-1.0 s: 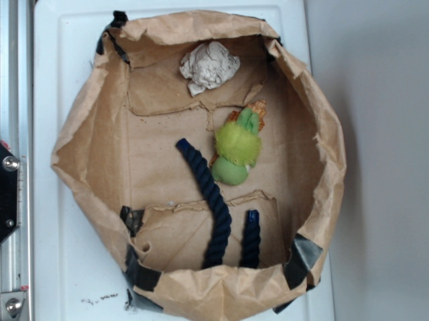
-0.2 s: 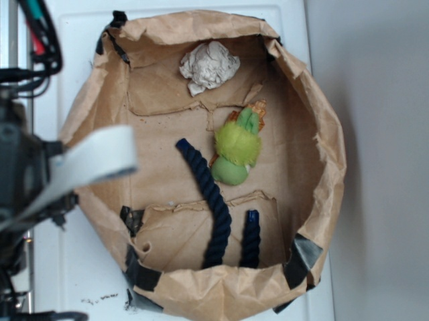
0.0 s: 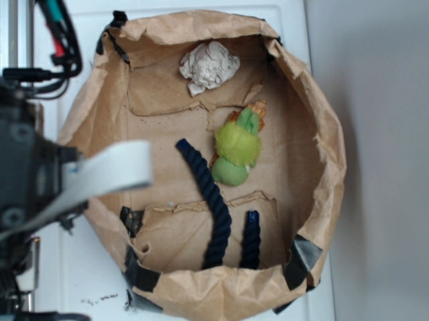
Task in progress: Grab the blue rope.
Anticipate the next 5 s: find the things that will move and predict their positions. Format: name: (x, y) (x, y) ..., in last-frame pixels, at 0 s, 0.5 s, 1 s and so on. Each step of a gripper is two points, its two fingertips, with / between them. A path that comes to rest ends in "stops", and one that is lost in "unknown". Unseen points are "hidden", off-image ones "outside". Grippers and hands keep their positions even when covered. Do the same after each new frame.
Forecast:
black robot gripper: (60, 211)/(47, 267) (77, 205)/(58, 262) (127, 191)/(101, 241) (118, 197)/(89, 244) (107, 181)/(80, 224) (197, 149)/(169, 196) (213, 139)/(190, 189) (229, 129)/(212, 182) (235, 133)/(222, 186) (226, 155)/(215, 208) (218, 177)/(208, 231)

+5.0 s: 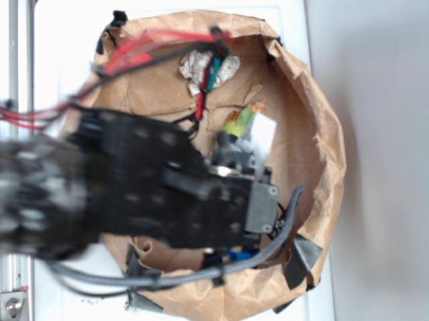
green plush toy: (237, 148) (237, 148) (237, 148) (237, 148) (239, 145) (243, 141) stops
black robot gripper: (218, 177)/(208, 231) (218, 183)/(204, 235) (215, 188)/(199, 238) (209, 190)/(192, 240) (207, 186)/(200, 237) (204, 182)/(212, 236) (208, 175)/(214, 231) (212, 167)/(212, 227) (201, 150)/(201, 211) (220, 165)/(217, 211) (223, 175)/(221, 197)

